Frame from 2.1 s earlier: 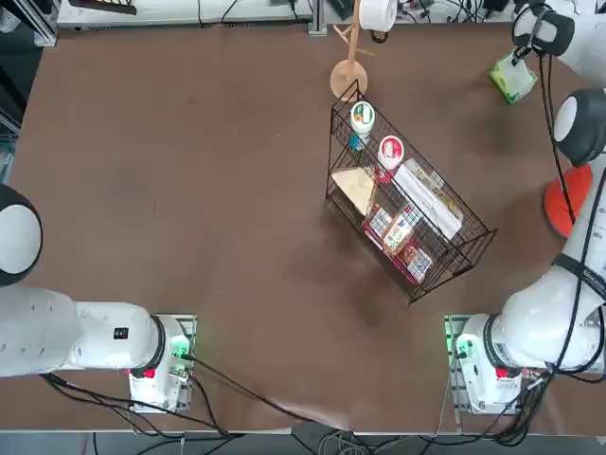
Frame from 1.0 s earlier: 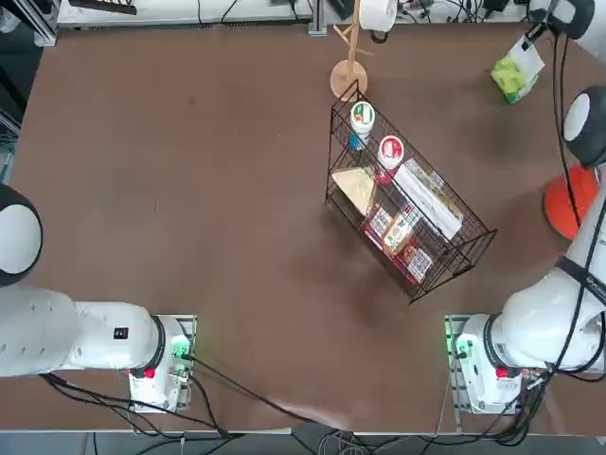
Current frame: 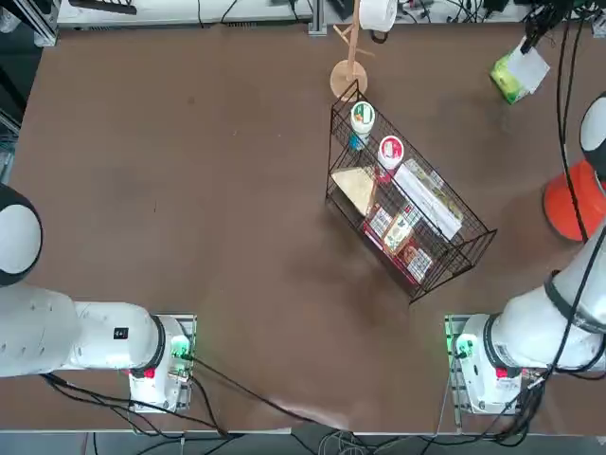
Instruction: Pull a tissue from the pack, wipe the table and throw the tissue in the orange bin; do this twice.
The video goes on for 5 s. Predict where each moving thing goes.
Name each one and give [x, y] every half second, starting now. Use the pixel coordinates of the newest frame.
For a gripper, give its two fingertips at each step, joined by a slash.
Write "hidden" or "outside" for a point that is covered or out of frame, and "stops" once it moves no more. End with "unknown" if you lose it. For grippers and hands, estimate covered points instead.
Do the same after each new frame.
white tissue: [528, 68] [514, 95] [495, 117] [475, 136] [447, 155] [436, 169] [433, 179] hidden hidden hidden hidden
right gripper: [522, 51]/[525, 53] [508, 78]/[510, 80] [490, 97]/[493, 99] [471, 116]/[474, 118] [448, 136]/[452, 138] [437, 155]/[441, 156] [433, 170]/[437, 172] [435, 177]/[438, 179] [433, 178]/[437, 179] [430, 176]/[434, 178] [428, 175]/[431, 177]

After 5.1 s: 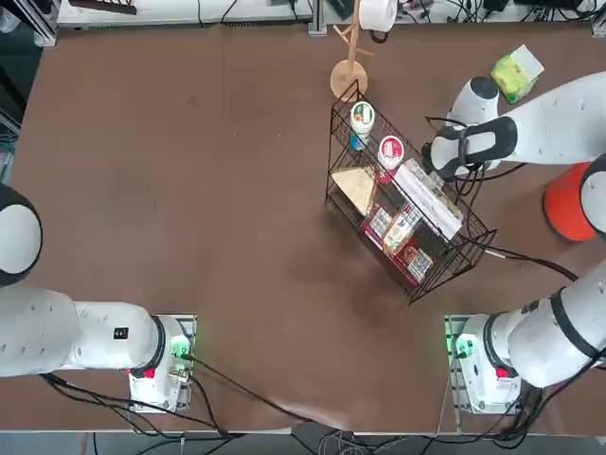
white tissue: hidden hidden hidden hidden hidden [422, 167] [428, 156] [455, 144] [504, 141] [559, 137] [595, 147]
right gripper: [427, 174]/[431, 176] [425, 173]/[429, 174] [425, 173]/[429, 175] [424, 169]/[428, 171] [424, 164]/[428, 166] [426, 156]/[430, 158] [435, 141]/[439, 143] [466, 127]/[470, 129] [514, 118]/[518, 120] [567, 114]/[571, 116] [594, 112]/[597, 114]

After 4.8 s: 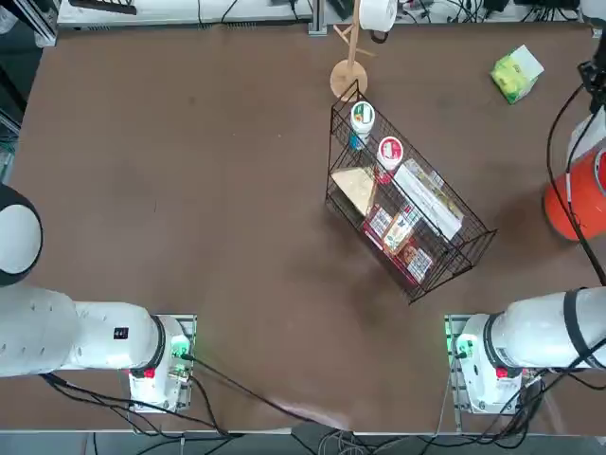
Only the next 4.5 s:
white tissue: [587, 136] [602, 159] hidden hidden hidden hidden hidden hidden hidden hidden

